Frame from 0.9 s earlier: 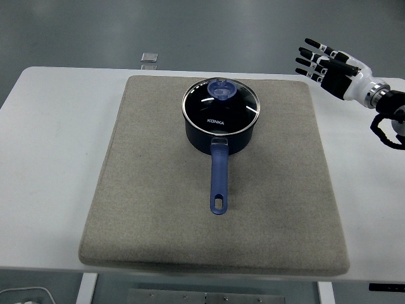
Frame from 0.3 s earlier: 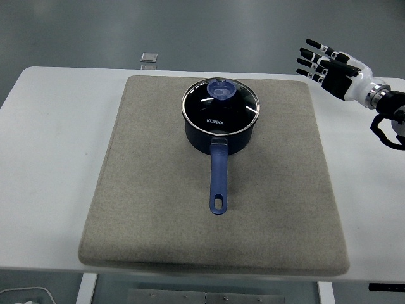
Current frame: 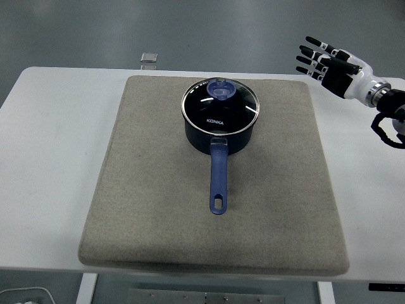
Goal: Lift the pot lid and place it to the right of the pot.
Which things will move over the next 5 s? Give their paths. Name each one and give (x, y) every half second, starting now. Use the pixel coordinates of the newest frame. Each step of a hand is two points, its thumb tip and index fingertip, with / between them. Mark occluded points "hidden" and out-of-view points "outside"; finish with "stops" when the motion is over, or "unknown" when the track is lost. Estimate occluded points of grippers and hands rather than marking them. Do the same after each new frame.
glass pot lid with blue knob: (221, 106) (221, 106) (221, 106) (221, 106) (221, 106) (221, 106) (221, 106) (221, 106) (220, 106) (219, 103) (237, 88)
white and black robot hand: (321, 61)/(307, 39) (315, 68)/(301, 43) (288, 59)/(292, 37) (269, 78)/(265, 48) (250, 93)/(235, 58) (238, 98)/(215, 66) (234, 102)/(211, 73) (232, 103)/(209, 78) (230, 102)/(208, 79) (229, 98)/(207, 76) (246, 83)/(226, 60)

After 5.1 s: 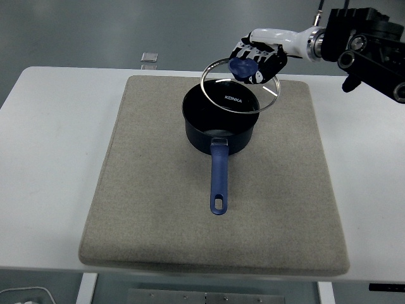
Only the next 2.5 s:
glass pot lid with blue knob: (240, 85) (279, 79) (297, 93) (290, 112) (286, 116) (285, 117)
white and black robot hand: (250, 80)/(230, 57) (287, 75)/(271, 51) (304, 90)/(292, 67) (295, 109)/(284, 84) (288, 110)/(280, 79) (273, 81)/(273, 51)

